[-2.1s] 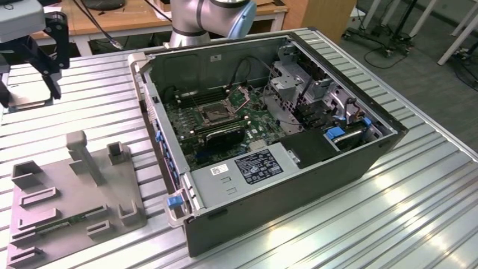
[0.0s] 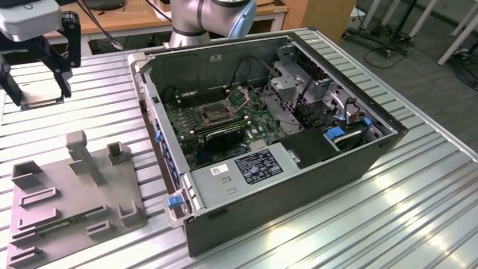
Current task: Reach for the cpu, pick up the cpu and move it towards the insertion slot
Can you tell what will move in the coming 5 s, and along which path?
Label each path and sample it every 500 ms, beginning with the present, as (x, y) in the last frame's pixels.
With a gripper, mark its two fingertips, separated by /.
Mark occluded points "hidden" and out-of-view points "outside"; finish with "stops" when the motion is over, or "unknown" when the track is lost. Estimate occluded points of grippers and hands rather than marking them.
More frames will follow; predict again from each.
silver square CPU: (41, 95) (45, 94) (49, 94) (52, 93) (55, 93) (56, 92) (57, 92) (57, 92) stops
gripper: (152, 124)/(121, 127) (156, 123)/(124, 127) (158, 123)/(127, 127) (160, 123)/(129, 126) (162, 123)/(132, 126) (163, 123)/(132, 126) stops

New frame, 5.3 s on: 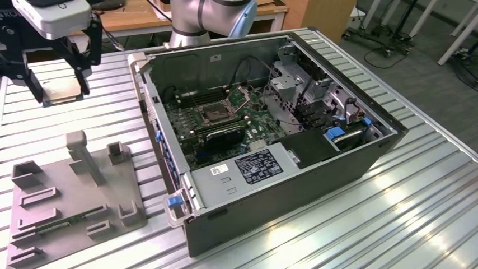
silver square CPU: (61, 91) (65, 91) (69, 90) (73, 89) (76, 89) (80, 89) (84, 88) (87, 88) (90, 87) (93, 86) (96, 86)
gripper: (167, 123)/(137, 126) (170, 122)/(140, 126) (173, 122)/(143, 125) (175, 122)/(145, 125) (178, 122)/(148, 125) (180, 121)/(151, 124) (184, 121)/(154, 124) (186, 121)/(157, 124) (189, 120)/(159, 123) (191, 120)/(162, 123) (194, 120)/(165, 123)

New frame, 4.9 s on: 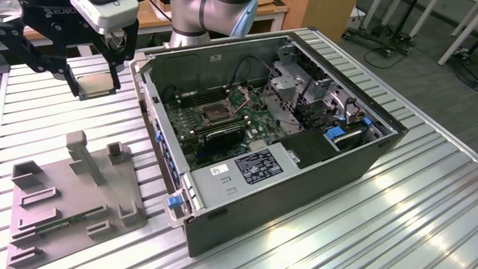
silver square CPU: (96, 86) (99, 85) (102, 85) (105, 84) (108, 83) (111, 83) (114, 82) (117, 82) (119, 81) (121, 81) (123, 81)
gripper: (193, 120)/(164, 123) (196, 120)/(167, 123) (198, 119)/(169, 122) (201, 119)/(172, 122) (203, 119)/(175, 122) (205, 119)/(177, 122) (207, 118)/(179, 121) (210, 118)/(182, 121) (211, 118)/(184, 121) (213, 118)/(186, 121) (215, 118)/(188, 120)

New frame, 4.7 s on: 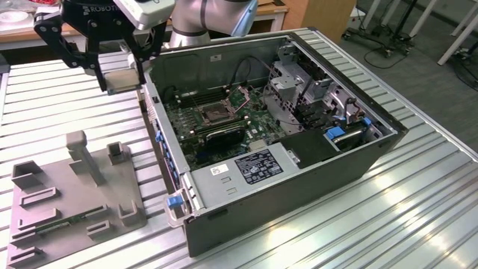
silver square CPU: (122, 81) (124, 81) (127, 80) (130, 80) (132, 80) (134, 79) (135, 78) (136, 78) (138, 78) (141, 77) (144, 76)
gripper: (214, 118)/(186, 121) (216, 117)/(188, 120) (218, 117)/(190, 120) (220, 117)/(193, 120) (222, 117)/(195, 120) (223, 117)/(196, 119) (225, 117)/(198, 119) (225, 116)/(198, 119) (227, 116)/(199, 119) (229, 116)/(202, 119) (233, 116)/(206, 118)

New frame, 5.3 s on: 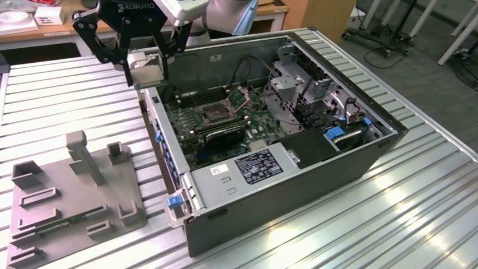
silver square CPU: (146, 76) (150, 75) (154, 75) (157, 74) (159, 74) (162, 73) (165, 72) (169, 72) (172, 70) (174, 68) (176, 65)
gripper: (234, 115)/(208, 118) (237, 115)/(211, 118) (240, 115)/(214, 117) (243, 114)/(217, 117) (245, 114)/(219, 117) (246, 114)/(221, 117) (249, 114)/(224, 116) (253, 113)/(228, 116) (256, 112)/(230, 115) (257, 109)/(232, 112) (258, 107)/(233, 109)

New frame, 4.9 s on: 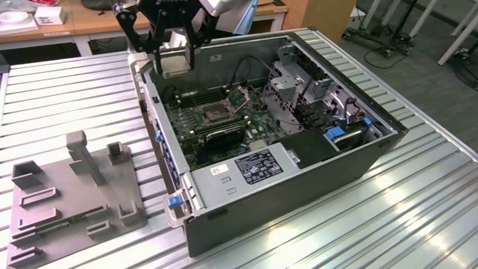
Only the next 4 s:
silver square CPU: (176, 66) (179, 64) (182, 63) (185, 62) (189, 61) (193, 60) (196, 59) (200, 58) (202, 57)
gripper: (258, 107)/(233, 109) (261, 105)/(236, 108) (263, 104)/(239, 107) (266, 103)/(243, 106) (270, 103)/(246, 105) (273, 102)/(249, 104) (276, 101)/(253, 103) (279, 100)/(256, 102) (282, 99)/(259, 102)

